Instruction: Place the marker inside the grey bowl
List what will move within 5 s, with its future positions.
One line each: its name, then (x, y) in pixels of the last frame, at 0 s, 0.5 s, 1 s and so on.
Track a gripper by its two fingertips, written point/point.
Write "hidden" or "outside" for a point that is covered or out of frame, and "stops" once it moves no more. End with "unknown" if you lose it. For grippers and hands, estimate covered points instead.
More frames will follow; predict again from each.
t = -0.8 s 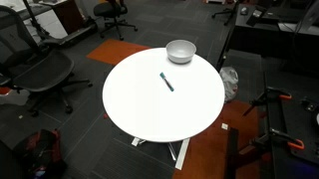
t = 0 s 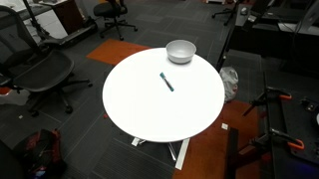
teal-capped marker: (167, 82) (167, 82) (167, 82) (167, 82) (167, 82) (167, 82) (168, 82) (168, 81) (168, 79) (167, 70) (171, 53)
gripper: (252, 23)/(245, 29) (229, 40)/(215, 48) (205, 50)/(189, 57) (189, 60)/(173, 67) (182, 69)/(166, 76) (180, 73)/(164, 79) (178, 75)/(163, 82) (174, 77)/(164, 81) (170, 79)/(167, 80) (167, 72)/(164, 73) (171, 48)/(168, 50)

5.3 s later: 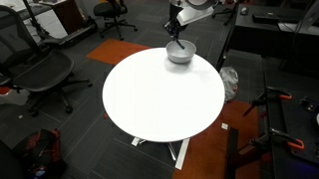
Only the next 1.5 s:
teal-capped marker: (176, 40) (184, 36) (185, 40) (185, 44)
gripper: (176, 38)/(173, 39) (184, 35)/(182, 37) (188, 41)/(186, 43) (185, 43)/(183, 45)

